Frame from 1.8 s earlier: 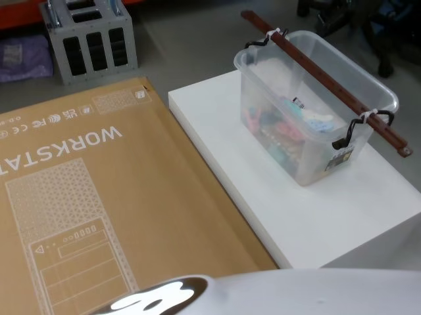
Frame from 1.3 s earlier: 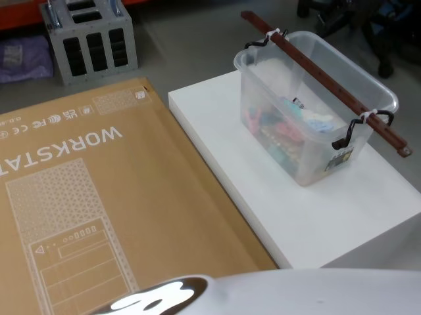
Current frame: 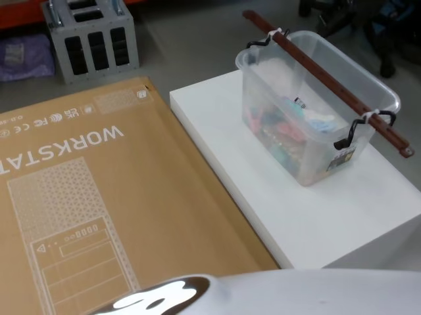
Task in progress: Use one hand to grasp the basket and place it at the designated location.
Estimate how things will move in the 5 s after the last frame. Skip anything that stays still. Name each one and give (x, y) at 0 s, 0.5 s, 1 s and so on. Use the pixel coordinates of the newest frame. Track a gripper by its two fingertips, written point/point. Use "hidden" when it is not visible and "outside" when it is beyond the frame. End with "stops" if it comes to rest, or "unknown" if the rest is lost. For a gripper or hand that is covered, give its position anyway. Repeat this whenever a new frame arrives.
clear plastic basket with brown handle: (314, 105) (315, 105) (316, 105) (316, 105) (316, 105) (316, 105) (319, 102) (318, 85) (309, 57) (279, 53) (242, 59)
black two-finger gripper: (322, 35)/(354, 28) (316, 53)/(348, 45) (310, 72)/(343, 62) (306, 87)/(338, 76) (309, 92)/(332, 83) (314, 94)/(326, 89) (319, 89)/(329, 85) (320, 72)/(329, 67) (315, 39)/(324, 34) (287, 29)/(295, 23) (253, 29)/(259, 23)

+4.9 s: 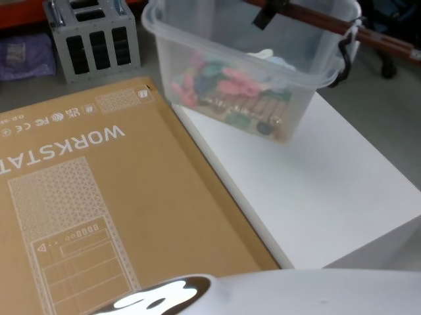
clear plastic basket with brown handle: (249, 55) (212, 86) (182, 118) (153, 150) (135, 171) (127, 192) (126, 214) (132, 224) (138, 223) (142, 221) (143, 220)
black two-finger gripper: (259, 26)/(265, 20) (225, 59)/(229, 51) (197, 97)/(198, 88) (169, 134)/(168, 124) (152, 157)/(150, 147) (144, 178)/(142, 168) (144, 199)/(142, 190) (150, 210)/(147, 200) (155, 211)/(152, 201) (160, 209)/(157, 199) (163, 196)/(154, 169)

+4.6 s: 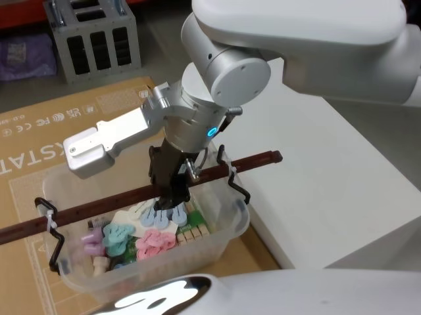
clear plastic basket with brown handle: (143, 221) (143, 220) (144, 219) (144, 219) (144, 219) (144, 219) (144, 219) (143, 219) (142, 219) (140, 218) (137, 212)
black two-finger gripper: (160, 209)/(158, 199) (163, 194)/(153, 164) (164, 173)/(149, 127) (161, 160)/(150, 113) (162, 171)/(151, 123) (165, 195)/(154, 149) (168, 219)/(156, 174) (164, 212)/(156, 180) (160, 205)/(155, 187) (156, 200)/(154, 190) (152, 193)/(151, 183)

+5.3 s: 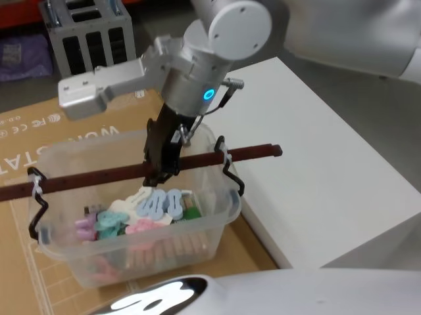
clear plastic basket with brown handle: (134, 203) (143, 161) (172, 108) (210, 66) (264, 49) (284, 66) (304, 82) (315, 96) (314, 104) stops
black two-finger gripper: (150, 185)/(149, 175) (158, 142)/(160, 133) (185, 86)/(189, 77) (226, 31)/(232, 25) (271, 14)/(278, 9) (288, 35)/(295, 29) (304, 55)/(313, 50) (314, 74)/(323, 70) (313, 86)/(325, 81) (311, 76)/(334, 69) (309, 67)/(344, 56)

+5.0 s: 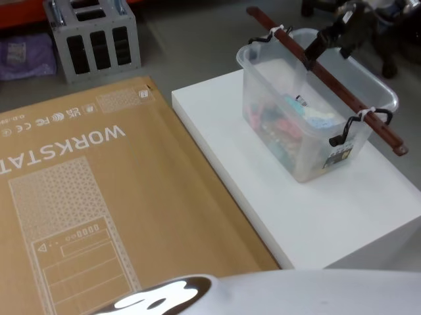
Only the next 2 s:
black two-finger gripper: (309, 67)/(344, 56) (315, 36)/(352, 28) (317, 25)/(355, 19) stops

